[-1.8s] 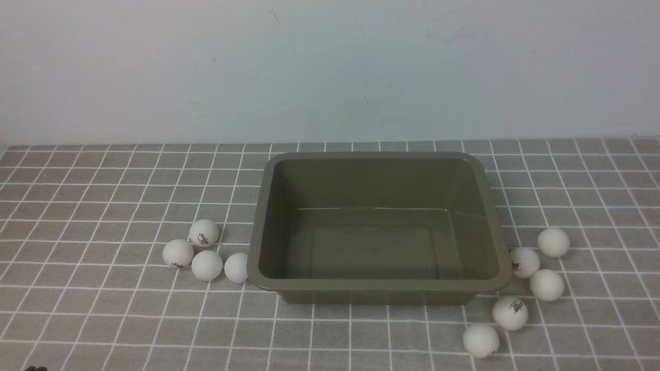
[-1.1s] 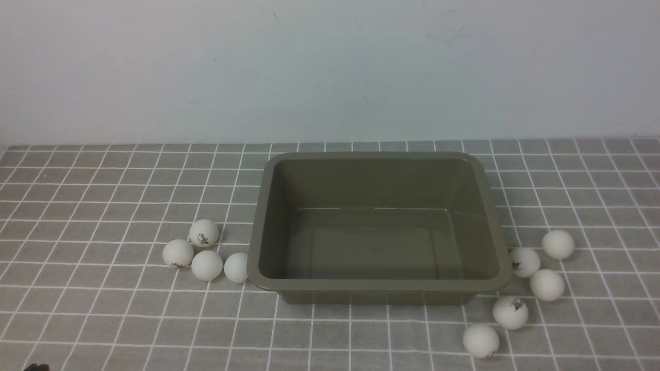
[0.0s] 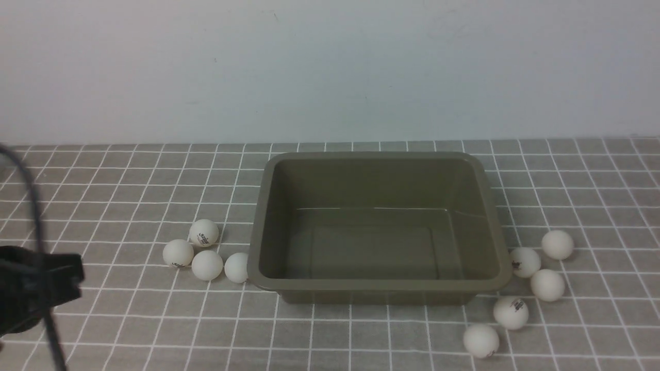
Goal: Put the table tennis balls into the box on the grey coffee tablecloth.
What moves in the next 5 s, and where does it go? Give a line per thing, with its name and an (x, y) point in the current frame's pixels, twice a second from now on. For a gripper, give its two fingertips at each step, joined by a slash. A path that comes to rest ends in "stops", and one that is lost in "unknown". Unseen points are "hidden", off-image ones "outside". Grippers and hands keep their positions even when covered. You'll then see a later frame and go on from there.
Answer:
white table tennis ball: (177, 254) (177, 254) (177, 254) (169, 238) (147, 198) (273, 213) (296, 252) (299, 256) (303, 251) stops
white table tennis ball: (558, 244) (558, 244) (558, 244) (558, 244) (558, 244) (558, 244) (559, 245) (496, 245) (418, 245) (373, 259) (337, 265)
white table tennis ball: (204, 234) (204, 234) (204, 234) (204, 234) (204, 234) (204, 234) (204, 234) (204, 234) (204, 234) (231, 210) (275, 169)
robot's left gripper: (65, 261)/(65, 261) (127, 258)/(127, 258) (156, 230)/(179, 232) (162, 255)/(192, 257) (142, 200)/(169, 203) (283, 208)/(306, 216) (255, 188)/(293, 197) (126, 182)/(126, 182) (185, 213)/(218, 217) (191, 233)/(216, 238) (231, 132)/(255, 135)
robot's right gripper: outside outside outside outside outside (632, 234)/(634, 234) (545, 241)/(584, 248) (550, 186)/(580, 192) (435, 188)/(479, 186) (612, 126)/outside outside

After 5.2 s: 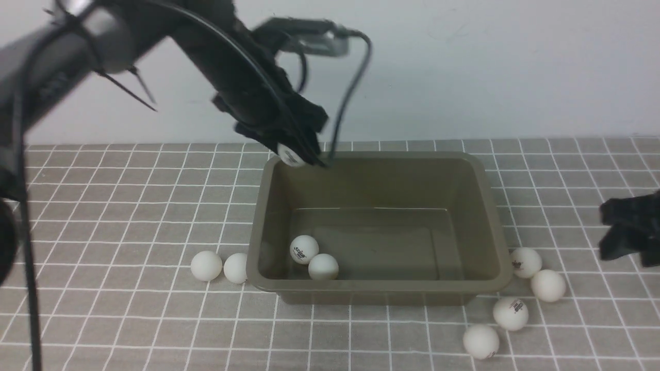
white table tennis ball: (323, 268) (350, 267) (376, 267) (396, 264) (377, 270) (378, 277) (386, 280) (406, 282) (425, 283) (432, 283) (431, 282)
white table tennis ball: (293, 153) (329, 198) (365, 244) (356, 250) (329, 260) (334, 258) (352, 256) (374, 257) (408, 258) (447, 250) (448, 237)
white table tennis ball: (548, 285) (570, 283) (592, 281) (526, 208) (436, 230) (440, 214) (441, 208) stops
white table tennis ball: (207, 266) (207, 266) (207, 266) (207, 266) (207, 266) (202, 267) hidden (329, 248) (375, 279) (401, 279) (397, 279)
white table tennis ball: (525, 262) (526, 262) (527, 262) (529, 266) (530, 268) (530, 268) (530, 268) (530, 268) (531, 243) (503, 163) (409, 247)
white table tennis ball: (238, 268) (238, 268) (238, 268) (238, 268) (238, 268) hidden hidden (260, 277) stops
robot's left gripper: (293, 153)/(316, 159) (295, 176)/(333, 196) (188, 83)/(188, 83) (166, 228)/(166, 228) (194, 255)/(212, 257) (188, 268)/(217, 273) (179, 229)/(204, 234) (291, 198)/(315, 205) (268, 188)/(294, 195) (147, 200)/(147, 200) (218, 249)/(227, 250)
robot's right gripper: (606, 254)/(641, 261) (539, 292)/(582, 293) (567, 290)/(598, 291) (506, 212)/(535, 214) (451, 195)/(492, 190) (523, 149)/(557, 140) (584, 158)/(609, 154) (556, 237)/(589, 241) (517, 267)/(543, 268) (471, 137)/(498, 139) (426, 155)/(471, 150)

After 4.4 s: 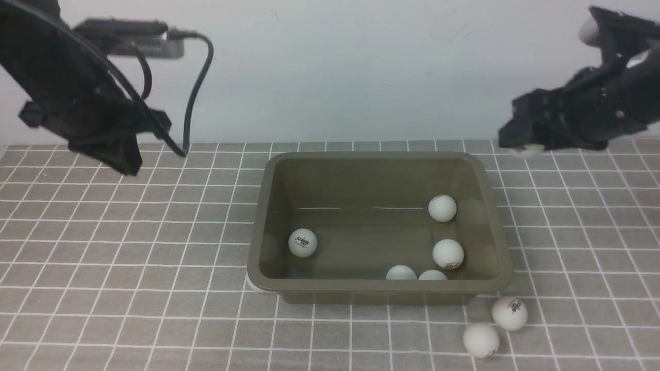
olive green plastic box: (377, 227) (377, 227) (387, 227) (396, 228) (399, 229) (379, 229) (359, 230) (343, 230) stops
white table tennis ball: (302, 243) (302, 253) (312, 257) (321, 261) (325, 263) (304, 261) (284, 258) (268, 256) (270, 256) stops
white table tennis ball: (432, 283) (430, 282) (434, 279) (439, 276) (439, 275) (422, 278) (405, 282) (390, 284) (388, 284) stops
white table tennis ball: (448, 254) (447, 237) (452, 237) (458, 238) (457, 238) (434, 240) (410, 241) (386, 243) (364, 248) (341, 253) (326, 256)
white table tennis ball: (441, 208) (441, 208) (446, 206) (450, 204) (449, 202) (427, 205) (404, 207) (385, 209) (382, 211) (378, 212) (375, 214)
white table tennis ball: (401, 279) (398, 278) (391, 280) (385, 281) (376, 282) (357, 282) (339, 282) (322, 281) (313, 282) (304, 283) (299, 283)
white table tennis ball: (527, 143) (408, 244) (409, 256) (410, 267) (407, 276) (390, 277) (373, 278) (358, 279) (347, 280) (336, 280) (330, 280)
white table tennis ball: (260, 277) (260, 277) (251, 271) (242, 265) (241, 257) (269, 242) (297, 226) (319, 215) stops
white table tennis ball: (509, 313) (509, 313) (509, 313) (509, 313) (509, 313) (507, 312) (505, 312) (506, 308) (523, 292) (539, 276) (504, 233)
robot's left gripper: (135, 168)/(135, 168) (212, 251)/(214, 252) (230, 280)/(264, 284) (243, 280)/(276, 282) (228, 232)/(251, 235) (298, 198)/(322, 207) (276, 229)/(313, 243) (272, 154)/(296, 162) (178, 83)/(178, 83) (166, 111)/(166, 111) (146, 93)/(146, 93)
robot's right gripper: (503, 140)/(531, 144) (419, 161)/(458, 158) (437, 159)/(483, 152) (441, 158)/(485, 151) (473, 171)/(519, 160) (588, 214)/(616, 212) (593, 248)/(612, 249) (543, 250)/(580, 253) (495, 298)/(541, 299) (484, 315)/(523, 316) (518, 207)/(549, 209)

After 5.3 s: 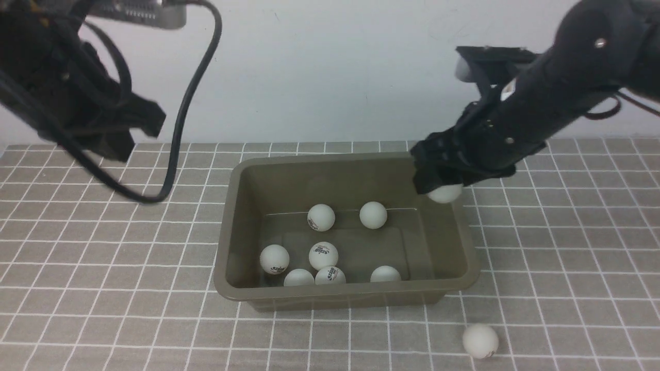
white table tennis ball: (386, 279) (379, 278) (375, 278) (375, 278) (376, 272) (377, 269) (379, 270) (375, 269) stops
white table tennis ball: (373, 215) (366, 214) (366, 214) (370, 214) (366, 208) stops
white table tennis ball: (444, 188) (379, 226) (342, 237) (335, 238) stops
white table tennis ball: (481, 341) (479, 344) (478, 345) (486, 326) (421, 222) (420, 261) (423, 266) stops
robot's left gripper: (122, 144)/(122, 144) (119, 238)/(119, 238) (131, 249)/(131, 249) (132, 249)/(132, 249) (138, 250)/(138, 250) (138, 250)/(138, 250) (153, 233)/(153, 233) (151, 230)/(151, 230) (56, 267)/(56, 267) (23, 282)/(23, 282) (12, 346)/(12, 346)
robot's right gripper: (425, 183)/(454, 180) (507, 205)/(524, 198) (474, 320)/(500, 313) (471, 339)/(499, 331) (403, 195)/(433, 189) (501, 123)/(512, 119) outside outside stops

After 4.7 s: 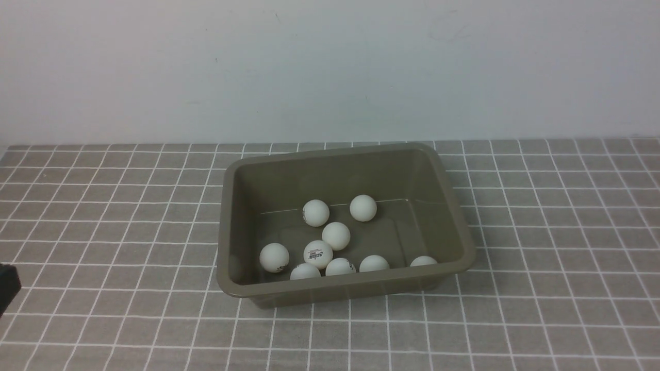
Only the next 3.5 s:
robot's left gripper: (7, 272)/(7, 272) outside stops

